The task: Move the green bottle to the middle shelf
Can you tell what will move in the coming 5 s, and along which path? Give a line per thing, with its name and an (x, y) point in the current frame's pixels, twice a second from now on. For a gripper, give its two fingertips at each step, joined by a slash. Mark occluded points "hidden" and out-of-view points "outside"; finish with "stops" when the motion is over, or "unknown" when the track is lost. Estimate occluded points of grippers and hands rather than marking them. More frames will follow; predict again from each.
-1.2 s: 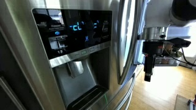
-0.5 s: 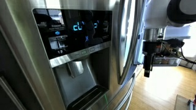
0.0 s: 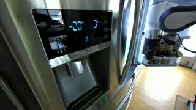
gripper: (153, 58)/(150, 64) (139, 56)/(136, 60) (139, 55)/(135, 60) (129, 50)/(125, 54) (120, 49)/(116, 53) (116, 52)/(111, 55) (115, 55)/(110, 59) (114, 57)/(110, 60) (114, 54)/(111, 56) (118, 44)/(114, 46) (118, 41)/(114, 43)

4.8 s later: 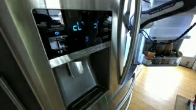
gripper: (118, 40)/(114, 42) (118, 40)/(114, 42) (113, 33)/(109, 35) (106, 35)/(102, 36) (104, 36)/(100, 37) (103, 36)/(99, 37) (104, 36)/(99, 37) (105, 36)/(100, 38) (109, 33)/(103, 34) (116, 29)/(109, 30) (129, 28)/(122, 28)

